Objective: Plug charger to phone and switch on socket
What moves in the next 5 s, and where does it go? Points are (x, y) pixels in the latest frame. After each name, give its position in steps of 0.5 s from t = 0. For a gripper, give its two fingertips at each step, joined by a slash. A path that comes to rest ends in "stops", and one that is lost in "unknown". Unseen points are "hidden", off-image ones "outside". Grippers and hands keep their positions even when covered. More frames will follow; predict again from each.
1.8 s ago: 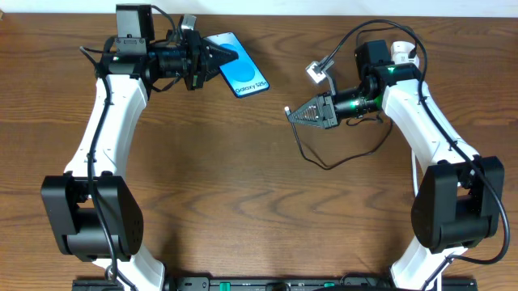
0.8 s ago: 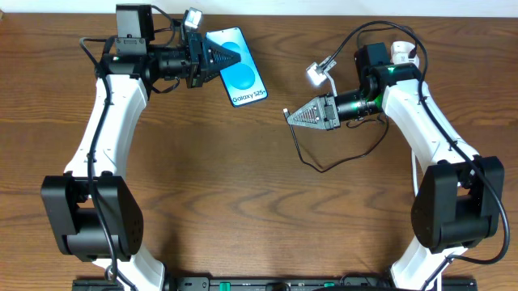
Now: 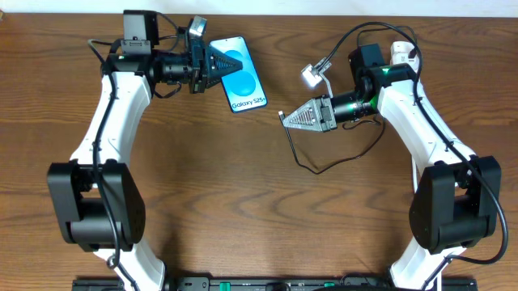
blue-screen Galaxy phone: (238, 74) (240, 72) (238, 68) (238, 64) (237, 61) (238, 58) (238, 56) (239, 55) stops
black charger cable: (358, 157) (355, 155) (351, 148) (351, 148) (351, 147) stops
robot's left gripper: (241, 67)/(241, 66) (242, 65)/(242, 64) (241, 60)/(241, 59) (240, 57)/(240, 56) (239, 53)/(240, 52) (239, 48)/(240, 47) (240, 47)/(240, 47) (240, 47)/(240, 46) (245, 48)/(245, 48) stops
robot's right gripper: (285, 123)/(285, 123) (275, 128)/(275, 128) (265, 117)/(265, 117) (264, 114)/(264, 114) (263, 112)/(263, 112) (263, 109)/(263, 109) (263, 112)/(263, 112) (265, 108)/(265, 108) (262, 108)/(262, 108) (262, 106)/(262, 106) (261, 104)/(261, 104)

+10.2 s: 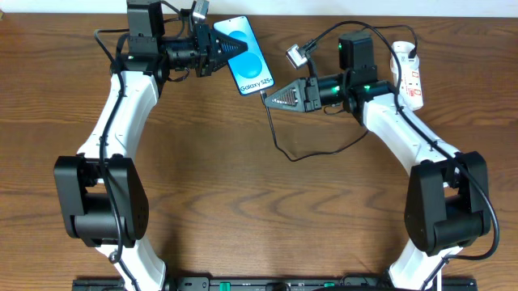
robot's left gripper: (246, 48)/(247, 48) (247, 48)/(247, 48) (247, 48)/(247, 48) (247, 48)/(247, 48) (247, 48)/(247, 48) (246, 48)/(247, 47) (246, 48)/(247, 47) (243, 46)/(244, 45) (243, 50)/(243, 50) (243, 51)/(243, 50) (254, 58)/(255, 57)
robot's right gripper: (266, 102)/(266, 102) (264, 103)/(264, 103) (263, 103)/(263, 103) (263, 103)/(263, 103) (263, 103)/(263, 103) (263, 103)/(263, 103) (262, 101)/(262, 101) (261, 96)/(261, 96) (260, 95)/(260, 95) (261, 94)/(261, 95) (277, 95)/(279, 98)

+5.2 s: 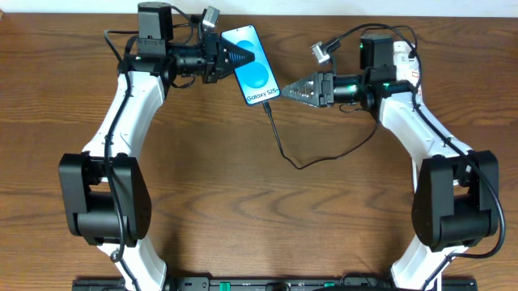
blue-screen Galaxy phone: (250, 65) (244, 83) (238, 101) (229, 113) (223, 122) (220, 124) (219, 124) (219, 125) (223, 125) stops
black charger cable: (355, 149) (351, 152) (348, 156) (346, 158) (345, 154) (343, 152) (344, 152) (345, 152) (350, 152) stops
robot's left gripper: (254, 59)/(254, 58) (251, 75)/(252, 75) (241, 96)/(241, 95) (229, 110)/(230, 110) (226, 120)/(227, 120) (220, 119)/(221, 119) (217, 119)/(221, 119) (208, 120)/(219, 119) (205, 120)/(216, 119) (197, 120)/(209, 119) (178, 81)/(194, 80)
robot's right gripper: (285, 91)/(288, 93) (290, 83)/(294, 81) (320, 106)/(334, 104) (345, 117)/(364, 116) (348, 118)/(367, 117) (348, 120)/(367, 119) (347, 120)/(367, 120) (347, 122)/(367, 121) (349, 122)/(369, 121) (350, 123)/(371, 122) (351, 122)/(373, 122)

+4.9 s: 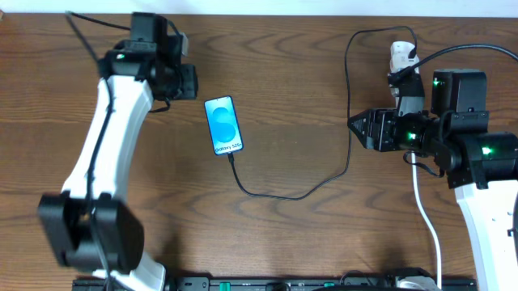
robot's left gripper: (181, 84)/(196, 84) (172, 75)/(189, 75) (166, 79)/(184, 77) (153, 75)/(172, 72) (129, 72)/(150, 67) (105, 72)/(140, 61) (98, 74)/(147, 59) stops
robot's right gripper: (350, 122)/(373, 122) (350, 122)/(375, 121) (361, 115)/(389, 116) (392, 107)/(418, 113) (432, 103)/(457, 114) (441, 93)/(466, 105) (444, 86)/(457, 92) (432, 82)/(468, 98) (437, 77)/(473, 94) (436, 74)/(469, 92) (431, 75)/(462, 92)

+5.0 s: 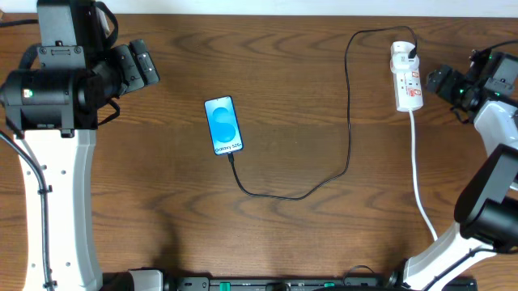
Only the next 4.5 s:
robot's right gripper: (431, 75)/(462, 92) (431, 64)/(463, 77) (427, 75)/(459, 88) (424, 75)/(456, 87) (434, 83)/(434, 83) (439, 79)/(439, 79) (426, 72)/(426, 72) (419, 70)/(419, 70) stops

